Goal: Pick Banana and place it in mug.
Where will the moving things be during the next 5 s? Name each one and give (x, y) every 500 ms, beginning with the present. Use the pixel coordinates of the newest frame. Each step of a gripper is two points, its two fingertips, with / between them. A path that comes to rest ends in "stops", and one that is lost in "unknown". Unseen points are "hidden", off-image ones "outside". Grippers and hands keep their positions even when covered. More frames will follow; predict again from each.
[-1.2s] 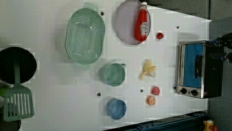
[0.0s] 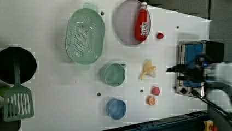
peeled toy banana: (149, 70) (149, 70) (149, 70) (151, 69) (166, 68) (192, 65) (196, 66) (167, 71) (136, 75) (127, 75) (117, 75)
black robot gripper: (166, 71)/(178, 78) (152, 71)/(163, 76) (144, 71)/(151, 73) (145, 72)/(150, 73) (159, 71)/(164, 72) (185, 70)/(190, 71) (188, 72)/(193, 74) (159, 77)/(164, 78) (129, 78)/(134, 80) (123, 75)/(132, 81) (118, 72)/(129, 81)

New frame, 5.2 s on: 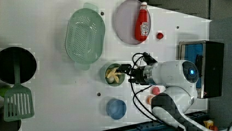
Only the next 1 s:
black robot gripper: (116, 71)/(128, 81) (152, 64)/(163, 77) (173, 60)/(184, 75)

